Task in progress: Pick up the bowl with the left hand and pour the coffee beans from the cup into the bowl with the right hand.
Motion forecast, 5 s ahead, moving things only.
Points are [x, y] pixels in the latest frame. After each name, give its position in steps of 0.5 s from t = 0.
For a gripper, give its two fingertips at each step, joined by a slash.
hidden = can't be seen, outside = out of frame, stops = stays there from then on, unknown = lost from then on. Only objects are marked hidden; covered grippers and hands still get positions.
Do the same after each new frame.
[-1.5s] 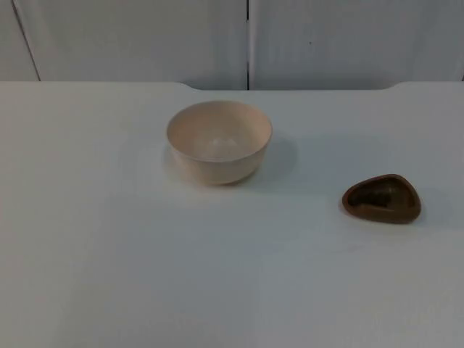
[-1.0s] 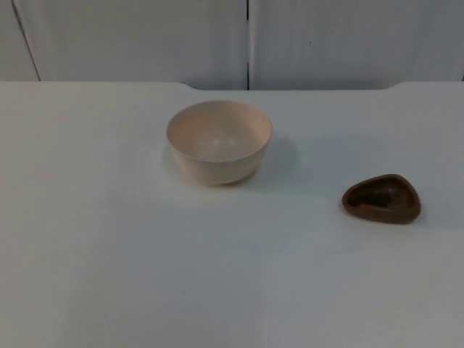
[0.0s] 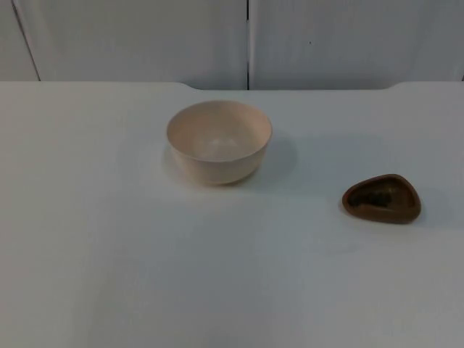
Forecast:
robot's left gripper: outside outside outside outside outside/[19, 10] [37, 53]/[105, 35] [69, 66]/[130, 46] [108, 99]/[167, 82] [129, 131]/[186, 111] [130, 147]/[185, 129] [140, 147]/[195, 130]

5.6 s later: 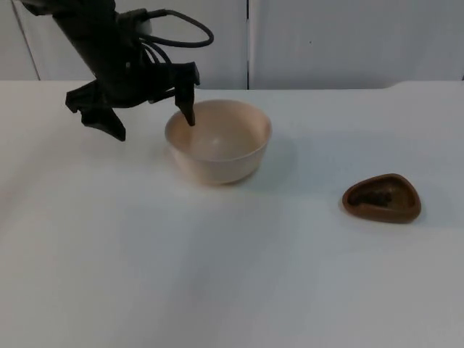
beige bowl: [219, 141] [218, 141] [217, 141] [215, 137] [211, 116] [205, 101] [191, 117] [187, 150] [203, 163] [218, 175] [220, 188]
robot's left gripper: [131, 133]/[185, 121] [136, 145]/[188, 135] [144, 142]/[176, 137] [153, 141]/[167, 138] [161, 135]/[162, 134] [154, 84]/[155, 84] [131, 102]/[132, 102] [139, 132]/[140, 132] [186, 149]/[187, 149] [158, 142]/[160, 142] [160, 141]/[161, 141]

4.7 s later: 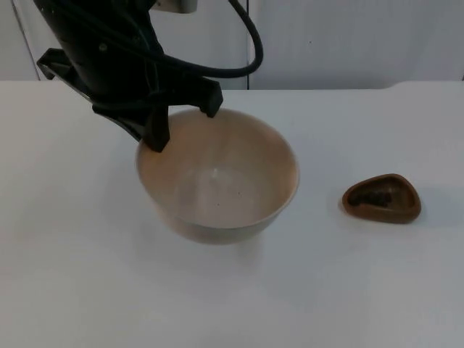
beige bowl: [218, 175] [221, 196] [223, 218] stops
robot's left gripper: [158, 142]/[159, 142] [165, 165]/[166, 165] [169, 187]/[170, 187] stops
robot's right gripper: outside outside outside outside [452, 90]/outside [421, 103]/outside [415, 148]/outside [402, 173]/[454, 167] [394, 198]/[442, 194] [403, 196]/[427, 194] [411, 195]/[417, 194]

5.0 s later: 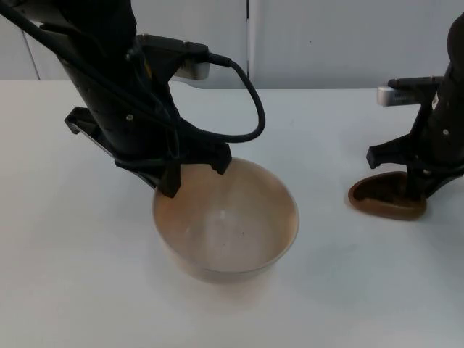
brown wooden cup: [389, 196] [416, 141] [430, 95] [426, 64] [422, 34] [383, 50] [336, 95] [317, 92] [311, 69] [315, 47] [307, 42]
coffee beans: [378, 195] [404, 140] [418, 95] [412, 65] [406, 35] [367, 56] [321, 104] [301, 103] [296, 81] [299, 60] [291, 55]
robot's right gripper: [411, 195]/[417, 194] [428, 146]/[435, 145] outside outside [454, 16]/[461, 14] [401, 32]/[408, 28] [346, 86]/[352, 80] [332, 64]/[338, 58] [321, 53]/[326, 46] [322, 17]/[328, 9] [314, 7]/outside

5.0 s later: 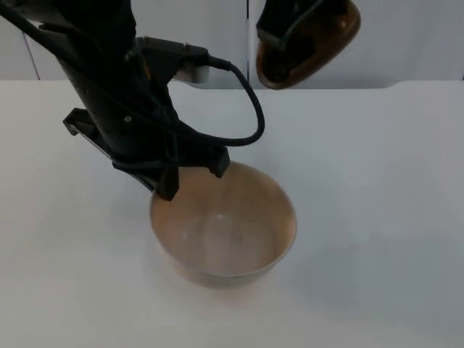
brown wooden cup: [307, 42] [306, 35] [308, 31] [311, 43] [313, 50] [312, 39] [305, 33] [300, 31] [299, 31] [299, 32] [308, 43]
coffee beans: [291, 55] [289, 50] [292, 47] [295, 62] [297, 71] [297, 64] [290, 63] [281, 80] [253, 169] [225, 257] [223, 259]
robot's right gripper: [314, 7]/outside outside outside [327, 29]/[331, 20] [315, 6]/outside [314, 5]/outside outside outside [309, 5]/outside outside outside

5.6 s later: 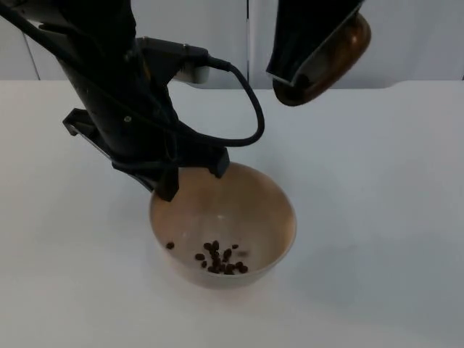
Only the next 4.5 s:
beige bowl: [223, 223] [223, 223] [223, 223] [223, 223] [203, 204] [186, 175] [189, 201] stops
brown wooden cup: [320, 56] [320, 87] [334, 71] [339, 71] [376, 67] [400, 96] [420, 132] [413, 140] [384, 184] [381, 213]
coffee beans: [220, 260] [221, 261] [221, 261] [221, 261] [205, 239] [195, 205] [197, 228] stops
robot's left gripper: [170, 192]/[171, 192] [169, 192]/[170, 193] [170, 192]/[171, 192] [170, 192]/[171, 192] [142, 180]/[143, 180] [133, 159]/[133, 159] [138, 191]/[139, 191] [138, 189]/[140, 189] [116, 189]/[162, 187] [103, 99]/[154, 95]
robot's right gripper: [328, 24]/[333, 15] [332, 60]/[337, 53] [352, 59]/[358, 55] [358, 59]/[364, 56] [407, 53]/[413, 51] [421, 84]/[427, 82] [444, 132]/[450, 131] [437, 139]/[443, 139] [407, 185]/[413, 184] [404, 217]/[410, 216]

